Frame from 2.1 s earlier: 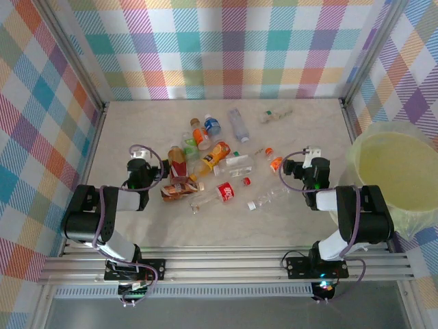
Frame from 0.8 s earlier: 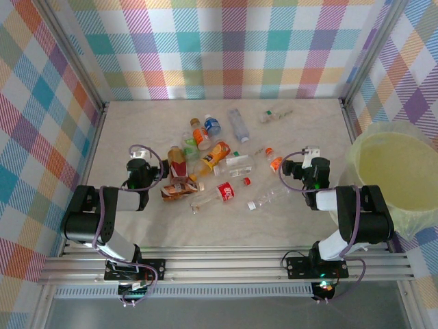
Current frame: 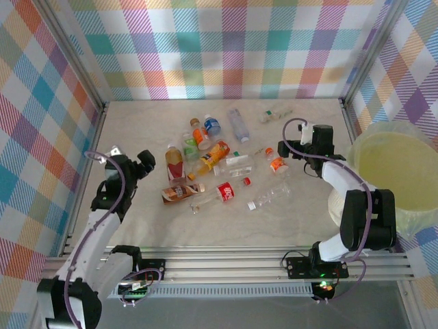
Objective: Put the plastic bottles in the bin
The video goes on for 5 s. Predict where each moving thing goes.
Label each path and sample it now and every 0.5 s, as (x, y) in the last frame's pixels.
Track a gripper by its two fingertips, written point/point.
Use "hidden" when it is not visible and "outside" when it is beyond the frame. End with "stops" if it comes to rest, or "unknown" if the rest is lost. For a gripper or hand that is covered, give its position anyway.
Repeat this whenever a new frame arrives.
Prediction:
clear bottle with orange cap and label: (276, 163) (276, 163) (276, 163) (276, 163) (281, 148) (292, 138) (327, 132) (374, 142) (386, 150) (367, 143) (357, 134)
bin with yellow liner: (387, 178) (387, 178) (387, 178) (387, 178) (387, 178) (387, 178) (387, 178) (387, 178) (385, 177) (378, 168) (371, 160)
robot's left gripper: (125, 168)/(145, 155) (141, 185)/(155, 169) (149, 179)/(162, 163) (150, 172)/(163, 156) (169, 159)/(183, 146) (207, 148)/(224, 142) (202, 148)/(220, 141) (200, 148)/(219, 140) (200, 149)/(219, 141) (197, 150)/(217, 142) (190, 153)/(210, 144)
robot's right gripper: (282, 145)/(304, 145) (276, 163)/(296, 162) (273, 172)/(291, 168) (273, 175)/(287, 172) (276, 163)/(290, 161) (275, 155)/(288, 153) (321, 128)/(341, 128) (370, 147)/(392, 156) (365, 165)/(380, 177) (351, 151)/(362, 162) (336, 141)/(346, 150)

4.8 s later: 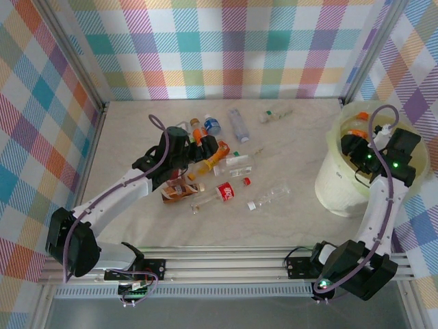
bottle with red and gold label: (173, 166) (173, 166) (173, 166) (173, 166) (173, 166) (175, 166) (177, 165) (177, 165) (174, 157) (208, 139) (235, 142)
robot's left gripper: (194, 152)/(214, 143) (182, 157)/(203, 147) (161, 162)/(182, 149) (146, 172)/(167, 157) (151, 188)/(173, 176) (155, 181)/(178, 172) (166, 177)/(186, 172) (166, 178)/(184, 173) (167, 169)/(181, 165) (197, 154)/(211, 157) (226, 150)/(238, 160)
robot's right gripper: (340, 142)/(351, 152) (335, 142)/(347, 154) (341, 143)/(358, 158) (341, 130)/(363, 144) (298, 126)/(317, 128) (275, 135)/(295, 133) (280, 138)/(301, 136) (283, 140)/(306, 139) (280, 140)/(302, 138) (266, 134)/(282, 136) (246, 141)/(257, 141)

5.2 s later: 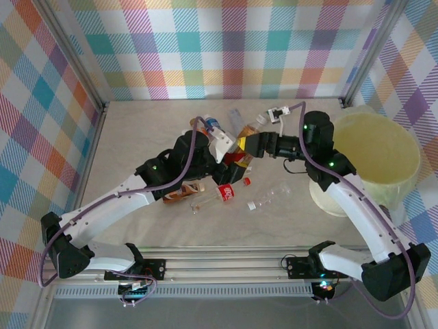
bottle with red and gold label: (246, 143) (249, 141) (261, 139) (300, 122) (342, 109) (361, 131) (352, 154) (349, 160) (352, 167) hidden (352, 171)
robot's left gripper: (233, 154)/(245, 166) (237, 151)/(248, 164) (229, 144)/(250, 161) (189, 140)/(216, 145) (175, 146)/(202, 146) (169, 152)/(195, 149) (158, 153)/(184, 148) (148, 163)/(174, 154) (143, 167)/(168, 154) stops
robot's right gripper: (239, 142)/(248, 140) (239, 137)/(247, 135) (249, 132)/(259, 132) (290, 105)/(306, 106) (340, 95)/(358, 99) (360, 125)/(378, 131) (349, 148)/(365, 154) (344, 144)/(369, 154) (341, 125)/(370, 137) (261, 126)/(289, 120) (245, 163)/(270, 167)

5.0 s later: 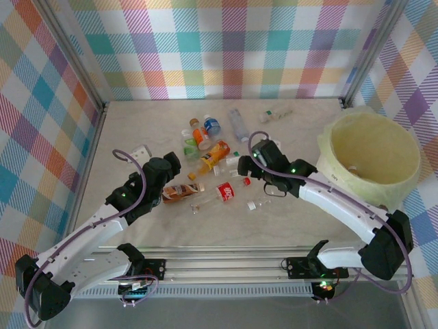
clear bottle with white cap: (270, 196) (270, 196) (270, 196) (269, 193) (269, 175) (268, 158) (267, 144) hidden hidden hidden hidden
robot's left gripper: (144, 168)/(168, 156) (147, 170)/(171, 159) (149, 171)/(173, 160) (151, 171)/(176, 162) (161, 168)/(186, 162) (176, 164)/(200, 160) (201, 154)/(224, 153) (198, 154)/(222, 152) (200, 152)/(224, 150) (201, 152)/(225, 150) (214, 155)/(236, 155)
robot's right gripper: (245, 163)/(270, 167) (263, 181)/(282, 199) (269, 184)/(282, 206) (266, 182)/(279, 201) (263, 181)/(274, 191) (260, 163)/(272, 167) (258, 132)/(271, 132) (292, 107)/(306, 108) (349, 106)/(367, 110) (391, 129)/(408, 136) (397, 145)/(413, 153)

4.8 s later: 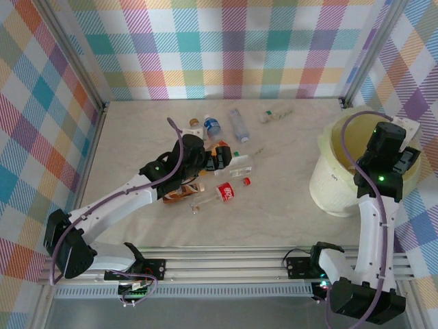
brown coffee bottle: (181, 192) (181, 192) (181, 192) (181, 192) (181, 192) (181, 192) (181, 192) (182, 192) (184, 194) (182, 189) (177, 174)
robot's left gripper: (203, 153)/(227, 151) (222, 154)/(243, 156) (220, 151)/(241, 154) (215, 149)/(237, 150) (199, 151)/(223, 150) (184, 154)/(208, 149) (156, 183)/(178, 168) (160, 210)/(169, 187) (166, 207)/(173, 186) (166, 205)/(170, 190) (158, 181)/(163, 169)
robot's right gripper: (395, 143)/(411, 150) (397, 148)/(417, 158) (392, 149)/(417, 162) (372, 137)/(403, 154) (332, 123)/(357, 136) (269, 130)/(293, 131) (257, 133)/(282, 132) (258, 136)/(283, 135) (260, 137)/(285, 135) (260, 139)/(285, 138) (259, 141)/(283, 139)

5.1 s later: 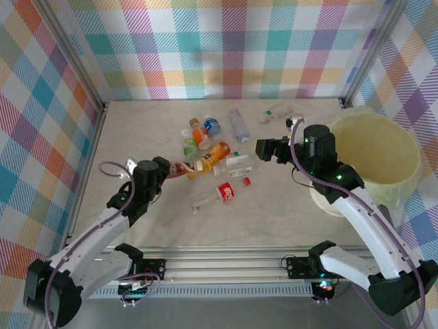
brown coffee bottle: (176, 169) (201, 154) (233, 147) (241, 148) (242, 147) (264, 140) (295, 122) (329, 107) hidden hidden hidden
robot's left gripper: (155, 174)/(162, 161) (181, 147)/(189, 140) (220, 128)/(229, 129) (231, 126)/(239, 130) (231, 124)/(241, 129) (212, 116)/(231, 120) (192, 147)/(213, 144) (187, 145)/(208, 140) (185, 146)/(206, 139) (189, 147)/(210, 140) (191, 149)/(212, 142)
robot's right gripper: (258, 141)/(282, 138) (246, 147)/(266, 141) (229, 157)/(243, 149) (229, 154)/(239, 149) (233, 151)/(239, 148) (254, 143)/(265, 141) (280, 124)/(293, 122) (328, 114)/(343, 116) (364, 137)/(380, 141) (369, 150)/(383, 155) (365, 154)/(383, 161)

